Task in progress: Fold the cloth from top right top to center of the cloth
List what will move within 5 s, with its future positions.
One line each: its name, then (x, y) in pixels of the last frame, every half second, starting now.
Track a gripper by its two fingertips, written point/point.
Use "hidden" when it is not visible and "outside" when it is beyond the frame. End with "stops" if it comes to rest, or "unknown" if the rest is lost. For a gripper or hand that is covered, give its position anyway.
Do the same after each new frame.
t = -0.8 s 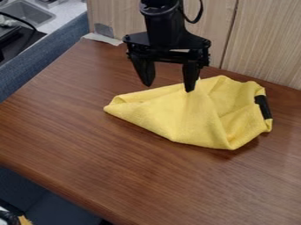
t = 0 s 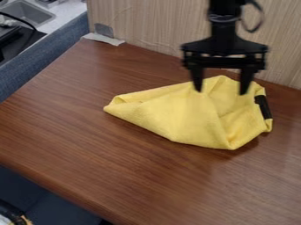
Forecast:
yellow cloth: (198, 113) (198, 113) (198, 113) (198, 112) (202, 110) (192, 109) (182, 108) (173, 108) (166, 107) (161, 107) (165, 108)
black robot gripper: (198, 92)/(243, 94) (232, 102)/(274, 108) (253, 114)/(281, 123) (260, 116)/(272, 119) (267, 109)/(276, 111) (229, 99)/(237, 100) (190, 89)/(198, 90) (164, 93)/(173, 93) (146, 105)/(156, 106) (131, 112)/(144, 113) (126, 98)/(151, 101)

